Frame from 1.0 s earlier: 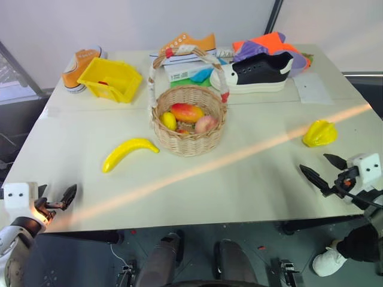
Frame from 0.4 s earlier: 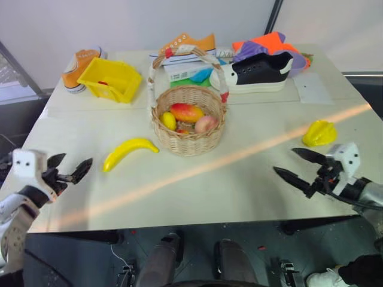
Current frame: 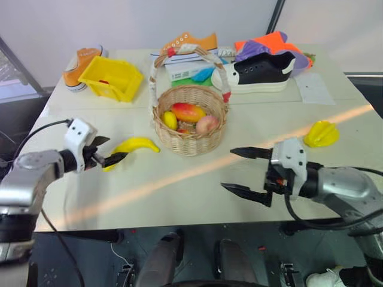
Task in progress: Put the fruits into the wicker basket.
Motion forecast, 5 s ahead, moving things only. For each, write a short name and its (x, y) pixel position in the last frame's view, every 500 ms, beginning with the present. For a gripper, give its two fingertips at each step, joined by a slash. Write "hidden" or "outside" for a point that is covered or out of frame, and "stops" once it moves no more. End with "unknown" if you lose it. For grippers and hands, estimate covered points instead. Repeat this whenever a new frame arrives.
yellow banana: (127, 150) (127, 151) (142, 111) (187, 102) (194, 114) (191, 114) (191, 114) (188, 114) (187, 114) (188, 113) (205, 111)
yellow starfruit: (320, 133) (320, 133) (326, 136) (326, 136) (324, 136) (320, 133) (316, 129) (263, 103) (186, 106) (184, 123) (198, 117)
wicker basket: (189, 111) (189, 111) (195, 110) (195, 110) (195, 110) (190, 110) (190, 110) (186, 110) (186, 110) (186, 110) (202, 106)
red-orange mango: (187, 112) (187, 112) (193, 112) (193, 112) (193, 112) (188, 112) (188, 112) (184, 111) (184, 111) (184, 111) (199, 109)
pink peach: (206, 125) (206, 125) (211, 125) (211, 125) (211, 125) (206, 124) (206, 124) (203, 124) (203, 124) (203, 124) (217, 121)
left gripper: (110, 139)/(128, 153) (117, 147)/(128, 155) (124, 110)/(139, 118) (173, 98)/(183, 110) (175, 75)/(195, 95) (215, 114)/(229, 143) (214, 116)/(229, 145) (162, 119)/(179, 140) (143, 118)/(160, 138) (149, 117)/(167, 138) (156, 115)/(174, 135)
right gripper: (220, 184)/(229, 151) (216, 184)/(226, 149) (228, 161)/(239, 130) (240, 155)/(256, 126) (296, 136)/(323, 123) (305, 132)/(326, 124) (305, 129)/(323, 124) (263, 113)/(277, 104) (197, 109)/(210, 95) (220, 99)/(236, 82) (231, 91)/(241, 89)

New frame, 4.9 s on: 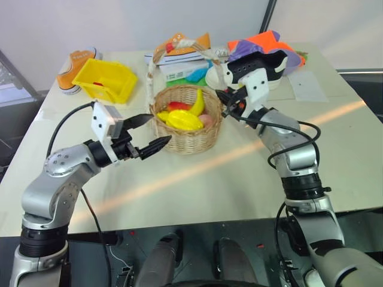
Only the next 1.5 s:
yellow banana: (188, 112) (272, 103) (323, 100) (325, 102)
yellow starfruit: (184, 120) (256, 103) (302, 93) (300, 93)
wicker basket: (186, 108) (267, 97) (316, 92) (315, 94)
red-orange mango: (183, 111) (264, 101) (314, 96) (315, 99)
pink peach: (203, 123) (275, 115) (320, 112) (318, 114)
left gripper: (154, 115)/(172, 136) (165, 114)/(183, 134) (163, 117)/(181, 137) (119, 145)/(138, 157)
right gripper: (215, 90)/(226, 88) (294, 94)/(303, 89) (336, 99)/(348, 96) (305, 143)/(334, 132)

